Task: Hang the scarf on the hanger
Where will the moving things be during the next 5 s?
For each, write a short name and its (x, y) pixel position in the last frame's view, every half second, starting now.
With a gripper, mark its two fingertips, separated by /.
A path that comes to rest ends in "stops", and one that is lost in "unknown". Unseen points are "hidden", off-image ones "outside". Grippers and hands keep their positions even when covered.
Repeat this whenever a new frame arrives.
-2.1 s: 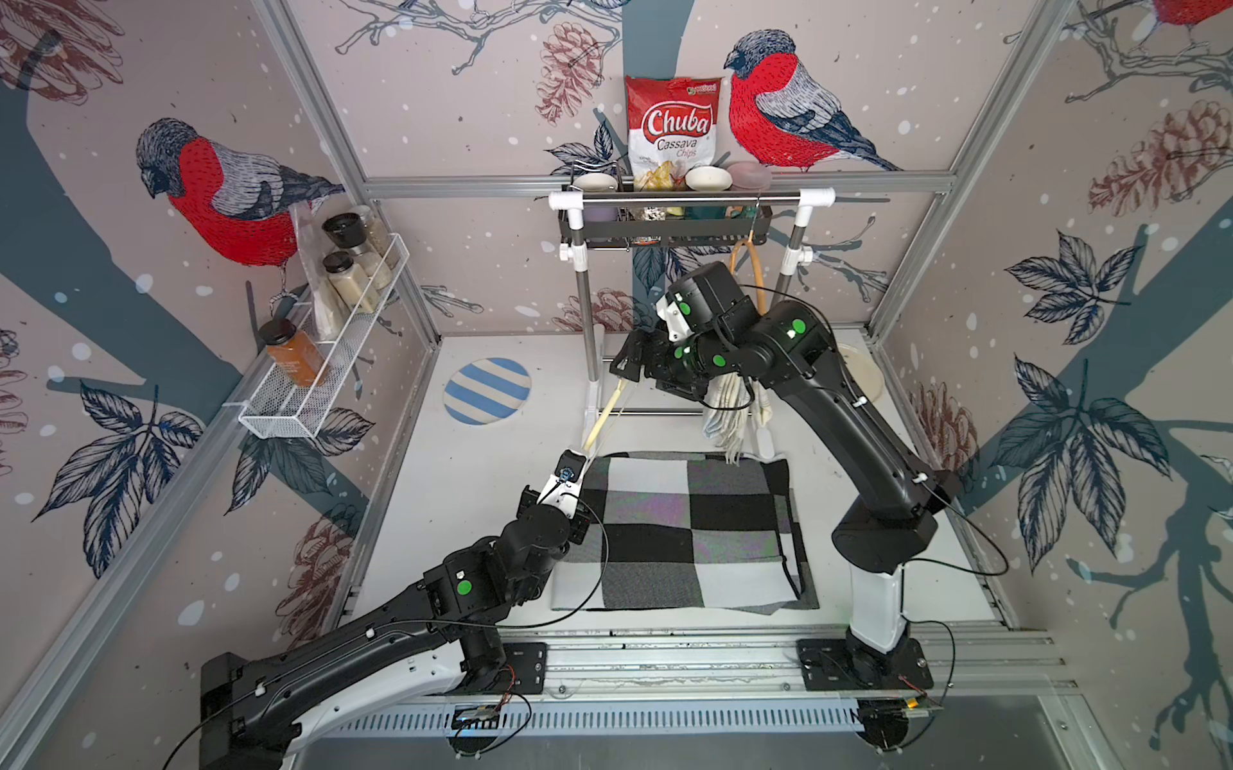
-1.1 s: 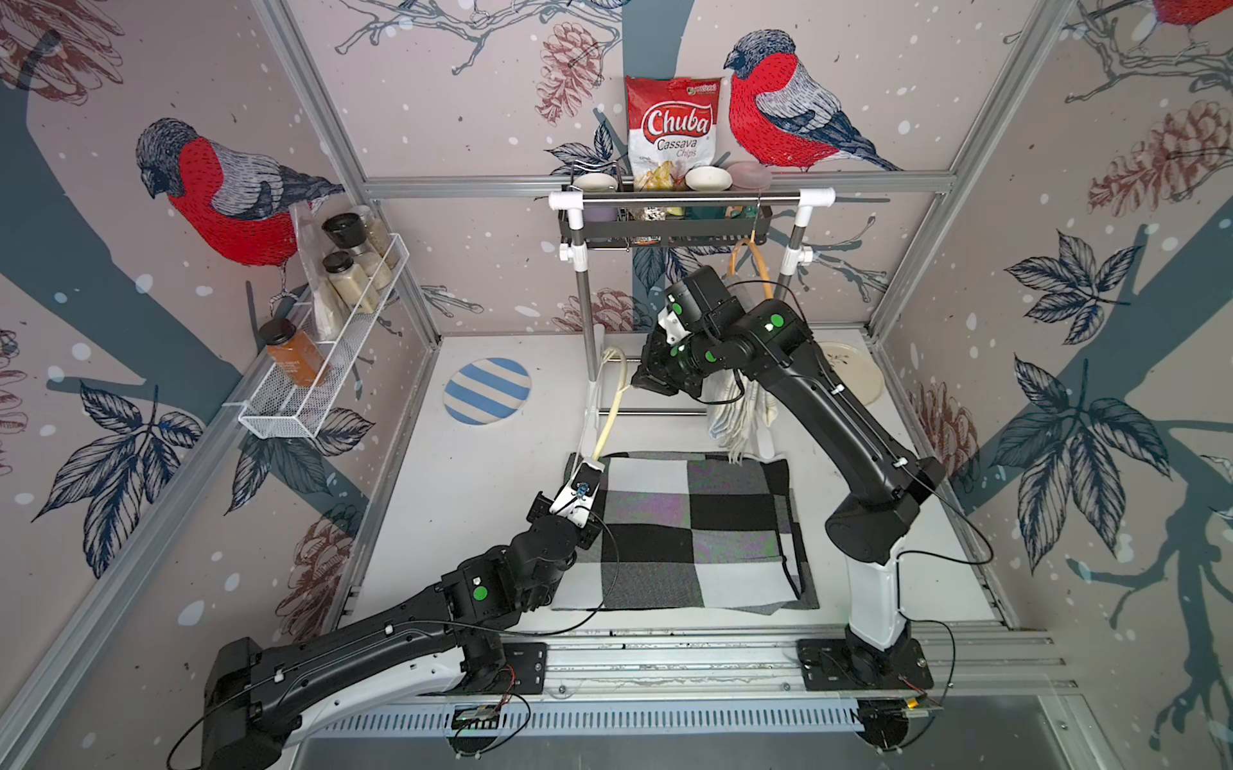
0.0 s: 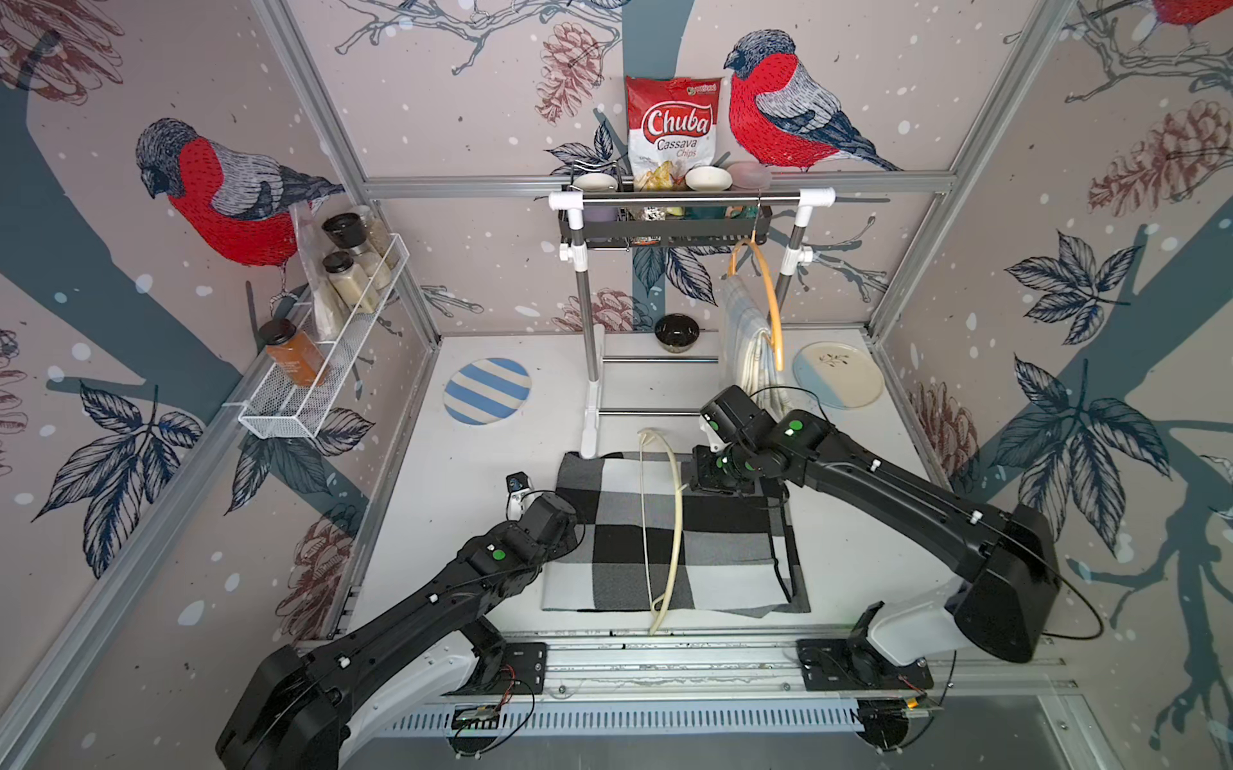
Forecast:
robot's left gripper: (520, 533)/(564, 521) (559, 524)/(562, 523) (643, 497)/(644, 497) (672, 506)/(673, 505) (664, 510)/(680, 508) (597, 505)/(633, 504) (607, 542)/(626, 539) (665, 531)/(667, 531) (654, 547)/(678, 549) (610, 516)/(649, 522) (603, 538)/(643, 536)

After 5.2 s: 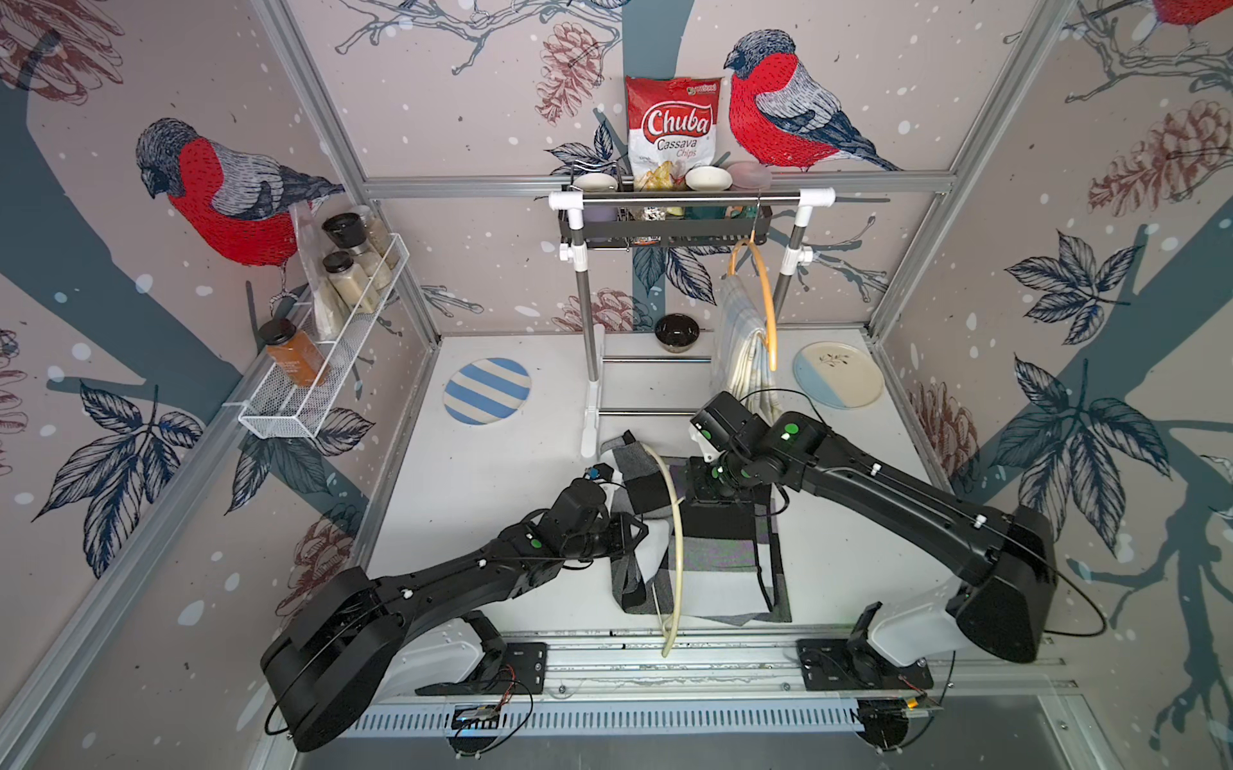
cream plastic hanger: (663, 545) (662, 551) (661, 557) (654, 560) (638, 557) (632, 551) (624, 551) (624, 551) (617, 550) stops
robot's left gripper: (638, 531)/(648, 531) (659, 544)/(684, 541) (594, 516)/(631, 507) (611, 530)/(647, 536) (613, 533)/(646, 542) (619, 525)/(625, 526) (605, 501)/(632, 506) (607, 505)/(616, 506) (605, 501)/(606, 501) stops
robot's right gripper: (687, 497)/(689, 497) (684, 497)/(686, 497) (684, 498)/(685, 498) (628, 504)/(657, 507) (588, 491)/(625, 503) (630, 462)/(669, 474) (666, 468)/(705, 481) (671, 471)/(710, 484) (677, 491)/(717, 497) (650, 515)/(688, 511) (648, 516)/(676, 513)

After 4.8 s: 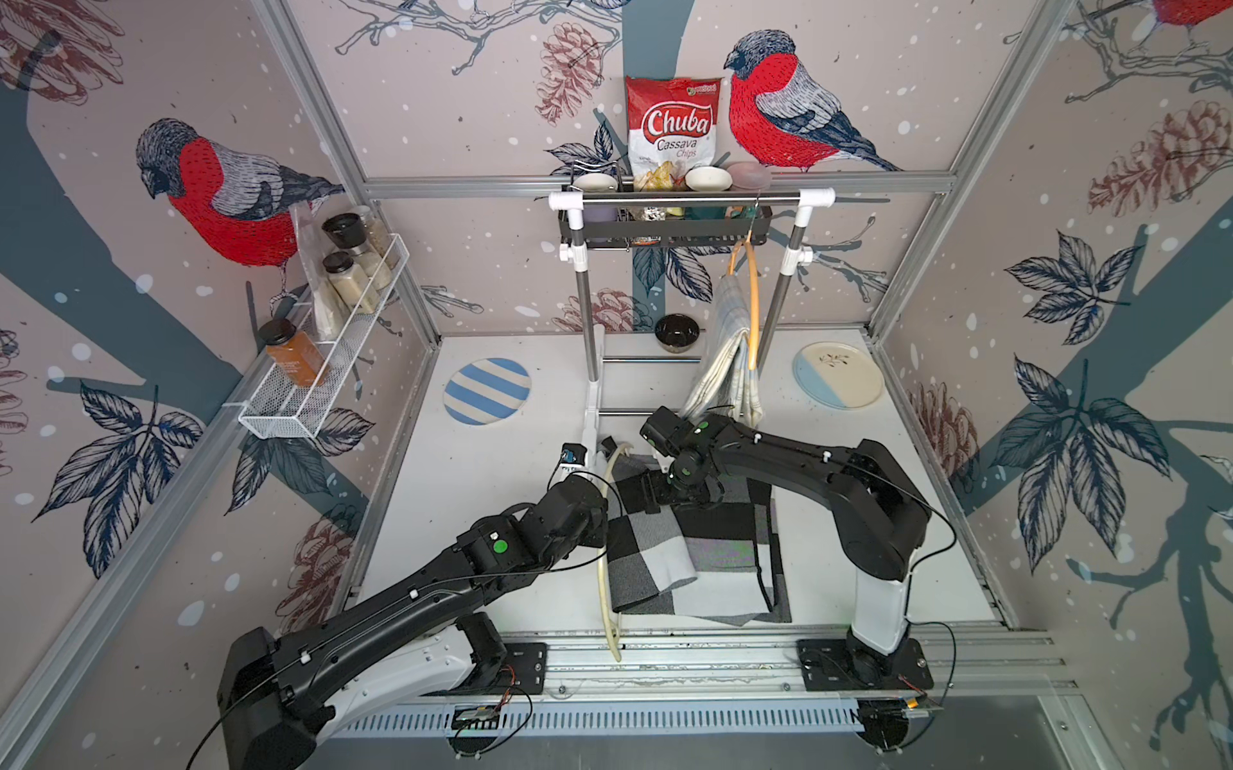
cream plastic hanger: (609, 549) (609, 548) (615, 544) (624, 536) (618, 524) (595, 509) (572, 493) (572, 489) (572, 482) (574, 476) (583, 460)
black and grey checkered scarf: (696, 535) (696, 535) (699, 534) (701, 533) (686, 529) (648, 519) (611, 508) (609, 505) (609, 502) (605, 495) (590, 472)
pale plaid fringed scarf: (726, 356) (733, 356) (738, 357) (744, 359) (743, 361) (747, 363) (751, 366) (736, 366) (740, 367) (746, 366) (733, 366)
robot's left gripper: (596, 502)/(598, 502) (598, 502)/(600, 502) (598, 499)/(599, 499) (614, 496)/(616, 496) (599, 466)/(601, 466) (562, 446)/(564, 447) (557, 423)/(559, 424) (563, 414)/(565, 414) (565, 404)/(567, 405) (570, 404)/(571, 405) (567, 394)/(569, 394)
robot's right gripper: (646, 511)/(678, 507) (650, 519)/(666, 517) (668, 496)/(669, 496) (736, 535)/(738, 536) (707, 523)/(709, 523) (655, 527)/(656, 527) (649, 521)/(650, 521) (649, 529)/(650, 530) (649, 544)/(650, 544) (647, 541)/(649, 542) (660, 526)/(693, 532)

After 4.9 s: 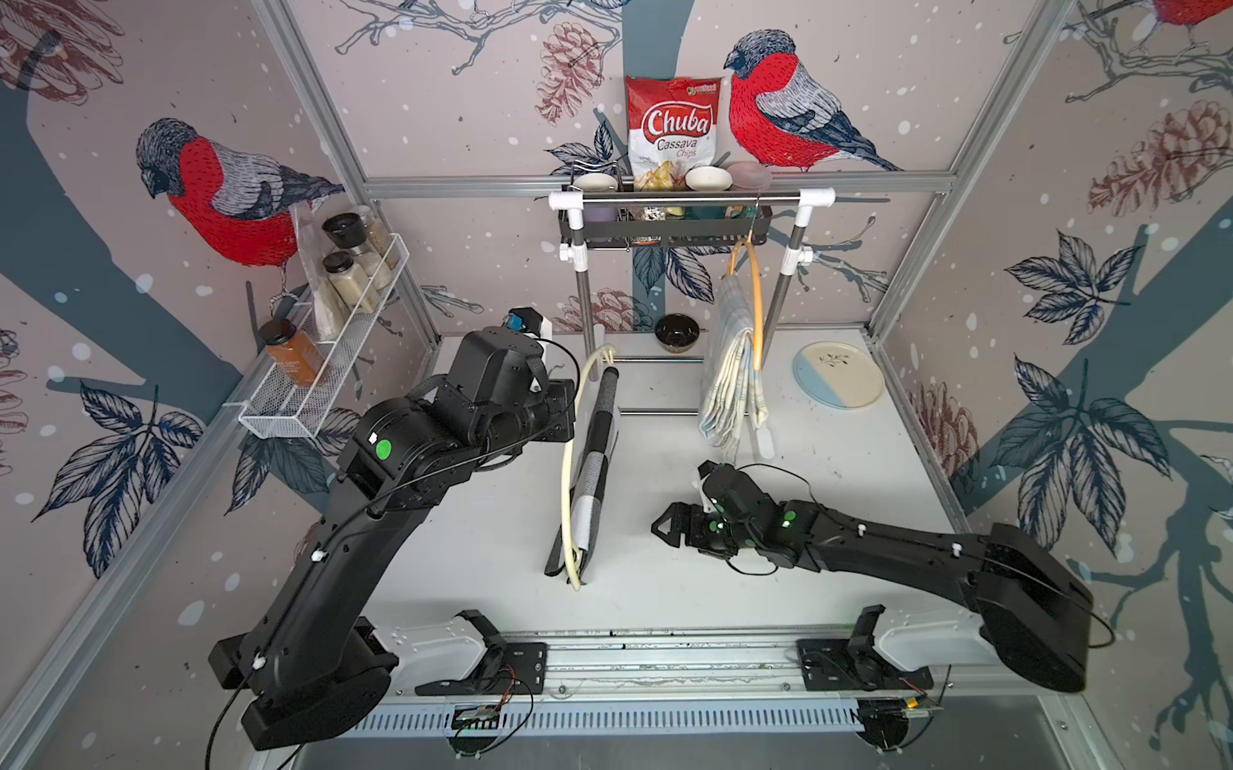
cream plastic hanger: (580, 462) (594, 451) (607, 443) (616, 438) (626, 433) (639, 402) (653, 352) (651, 342) (649, 332) (650, 324) (661, 327)
black and grey checkered scarf: (588, 474) (600, 466) (611, 461) (622, 459) (633, 457) (641, 435) (647, 400) (649, 385) (650, 370) (654, 359) (662, 361)
robot's left gripper: (568, 395)/(569, 395) (579, 379)/(581, 379) (578, 368)/(580, 368) (576, 369)/(578, 369) (576, 367)/(593, 364) (525, 369)/(585, 372) (538, 396)/(597, 403) (549, 410)/(606, 418) (554, 417)/(610, 424) (493, 452)/(552, 447) (445, 483)/(497, 470)
robot's right gripper: (653, 529)/(686, 538) (658, 527)/(685, 501) (597, 475)/(629, 456) (586, 485)/(615, 465) (578, 482)/(581, 480) (634, 389)/(635, 390) (637, 316)/(637, 319) (642, 277)/(642, 280) (645, 276)/(651, 311) (716, 399)/(742, 409) (822, 473)/(876, 490)

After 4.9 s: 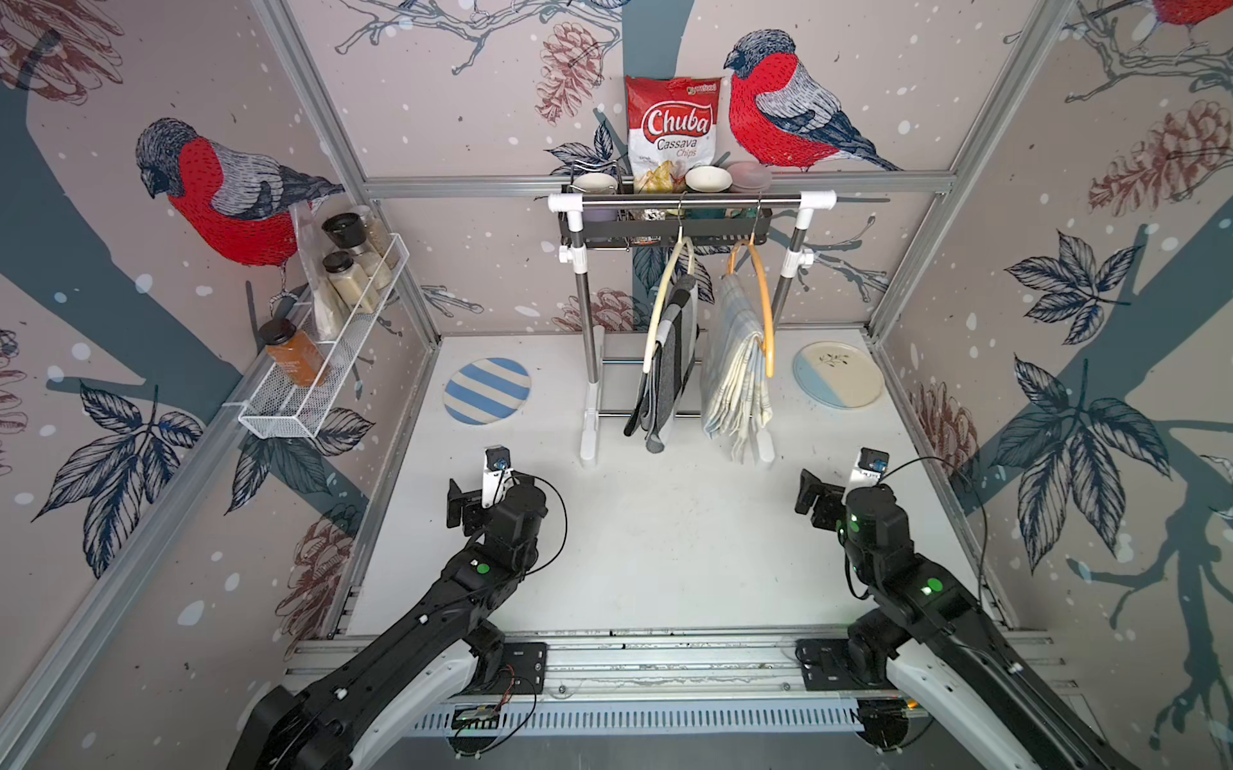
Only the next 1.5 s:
robot's left gripper: (453, 482)/(506, 471) (458, 456)/(505, 447) (468, 439)/(515, 432) (470, 439)/(517, 432)
robot's right gripper: (805, 473)/(858, 485) (861, 434)/(901, 467) (843, 441)/(889, 465) (819, 424)/(866, 438)

